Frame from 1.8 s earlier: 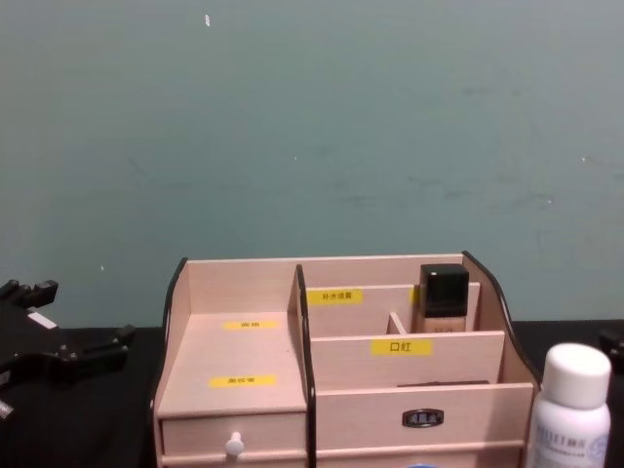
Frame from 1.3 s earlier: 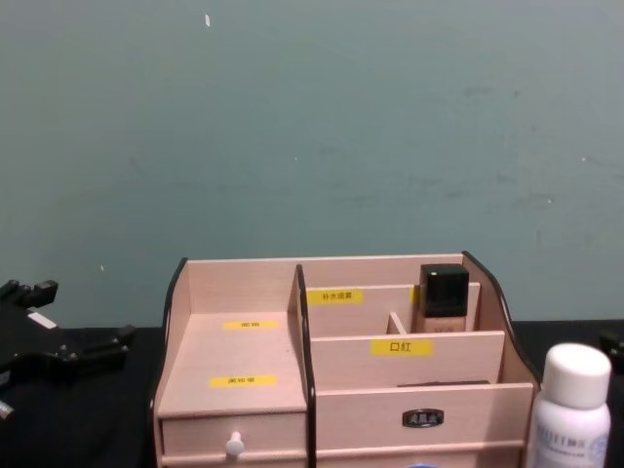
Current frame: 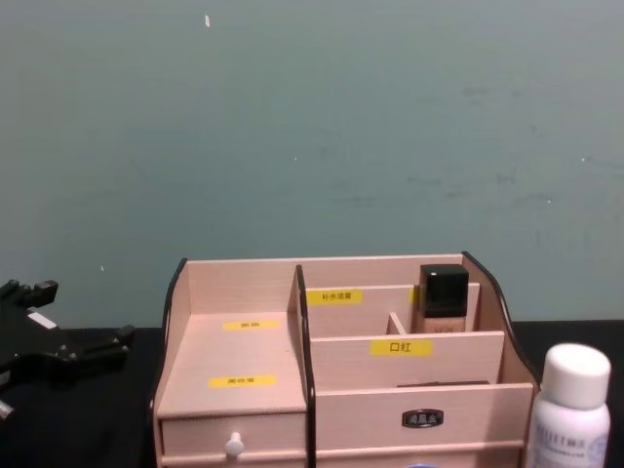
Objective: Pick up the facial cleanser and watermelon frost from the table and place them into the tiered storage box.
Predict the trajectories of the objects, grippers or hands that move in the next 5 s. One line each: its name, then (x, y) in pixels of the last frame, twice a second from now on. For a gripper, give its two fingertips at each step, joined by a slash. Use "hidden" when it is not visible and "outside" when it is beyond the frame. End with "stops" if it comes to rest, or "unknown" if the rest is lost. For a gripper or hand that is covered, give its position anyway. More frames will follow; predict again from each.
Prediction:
white spray bottle: (567, 458) (567, 458) (567, 458) (567, 458) (567, 458) (567, 458) (567, 458) (567, 458) (570, 456) (573, 449) (576, 428)
robot's right gripper: outside (602, 281)/outside (576, 347)/outside (577, 403)/outside (564, 436)/outside (546, 442)/(612, 400) (528, 438)/(591, 396) (512, 439)/(574, 398) (517, 436)/(570, 400) (526, 430)/(563, 405) (527, 400)/(564, 374)

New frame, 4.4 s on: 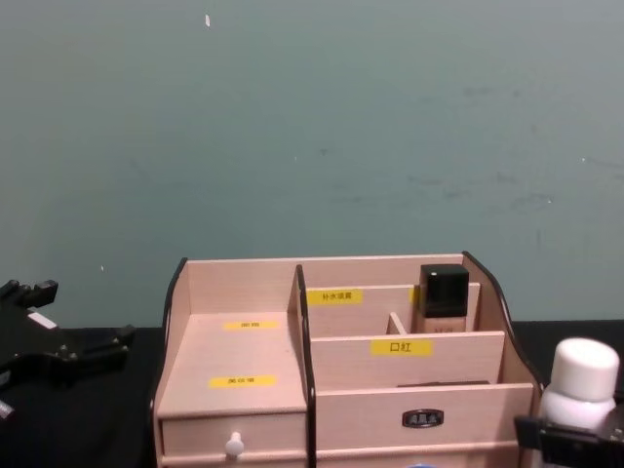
white spray bottle: (572, 453) (576, 432) (555, 345) (492, 271) (440, 232) (397, 226) (371, 231) (354, 238) (354, 254) (354, 278) (356, 299)
robot's right gripper: (526, 430)/(563, 405) (526, 412)/(563, 387) (502, 322)/(536, 294) (441, 240)/(474, 216) (398, 214)/(429, 192) (352, 213)/(382, 191) (326, 216)/(356, 195) (313, 225)/(342, 204) (317, 241)/(346, 220) (318, 263)/(346, 243) (321, 285)/(348, 265)

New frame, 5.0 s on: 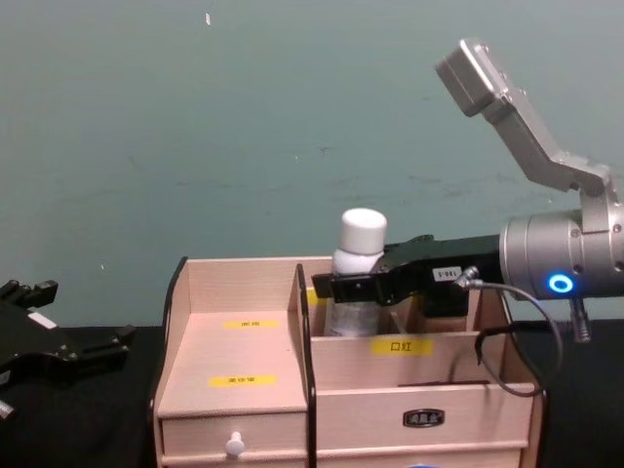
robot's right gripper: (321, 285)/(348, 265) (321, 293)/(348, 274) (320, 294)/(350, 273) (314, 284)/(361, 249) (313, 268)/(361, 230) (332, 310)/(384, 262) (379, 399)/(435, 342) outside/(464, 422) outside/(475, 456) outside outside

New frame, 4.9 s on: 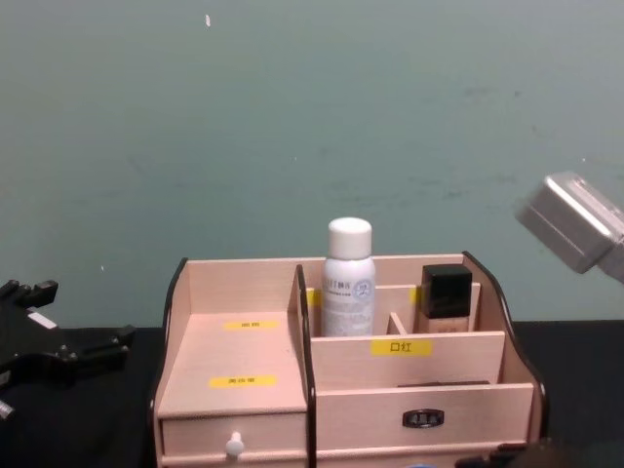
clear jar with blue lid: (421, 466) (421, 466) (421, 466) (421, 466) (421, 466) (421, 466) (412, 466) (403, 466) (346, 429) (291, 372) (266, 351)
robot's right gripper: outside outside outside outside outside outside outside outside/(425, 461) (325, 424)/(366, 376) (262, 365)/(304, 323) (245, 343)/(287, 305)

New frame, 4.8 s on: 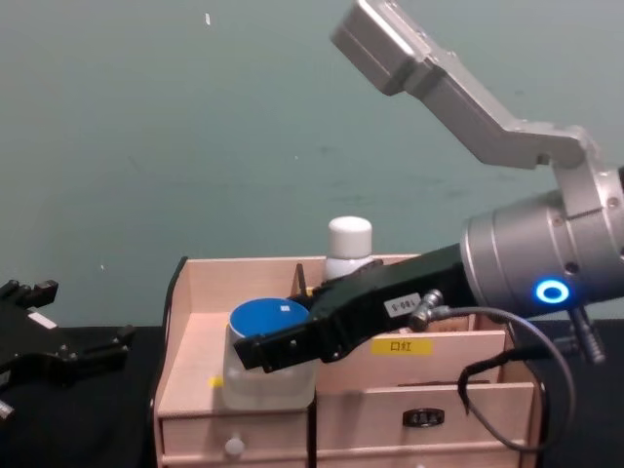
clear jar with blue lid: (269, 356) (262, 344) (254, 333) (251, 333) (248, 337) (246, 341) stops
robot's right gripper: (248, 350)/(290, 310) (237, 332)/(278, 297) (236, 325)/(276, 292) (227, 330)/(266, 298) (227, 332)/(270, 297) (225, 319)/(279, 275) (243, 266)/(304, 218) (304, 234)/(372, 182) (437, 213)/(509, 166) (544, 231)/(620, 189) (584, 274)/outside

